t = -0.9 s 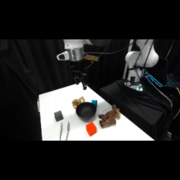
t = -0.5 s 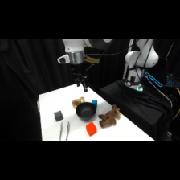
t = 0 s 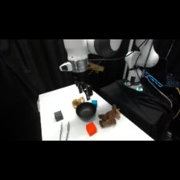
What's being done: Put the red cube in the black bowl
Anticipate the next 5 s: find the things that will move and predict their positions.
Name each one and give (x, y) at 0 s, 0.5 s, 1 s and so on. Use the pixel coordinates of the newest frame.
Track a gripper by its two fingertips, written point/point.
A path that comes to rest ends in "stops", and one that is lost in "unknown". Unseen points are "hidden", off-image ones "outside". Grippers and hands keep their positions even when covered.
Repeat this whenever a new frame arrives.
red cube: (91, 129) (91, 129) (91, 129) (91, 129) (91, 129) (91, 129) (91, 129) (92, 128) (93, 127) (93, 120) (92, 112)
gripper: (81, 92)/(88, 99) (83, 101)/(90, 110) (87, 109)/(94, 119) (89, 115)/(96, 126) (90, 119)/(96, 130) (90, 122)/(97, 133) (88, 124)/(95, 135) (88, 127)/(92, 133) (90, 126)/(94, 132) (91, 118)/(95, 124) (89, 109)/(93, 115)

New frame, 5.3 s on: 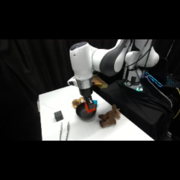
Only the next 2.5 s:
red cube: (90, 107) (86, 102) (84, 104) (84, 107) (84, 109) (84, 111)
gripper: (88, 104)/(90, 110) (84, 100)/(85, 105) (82, 102)/(83, 106) (83, 106)/(84, 110) (83, 104)/(85, 112) (85, 98)/(87, 106)

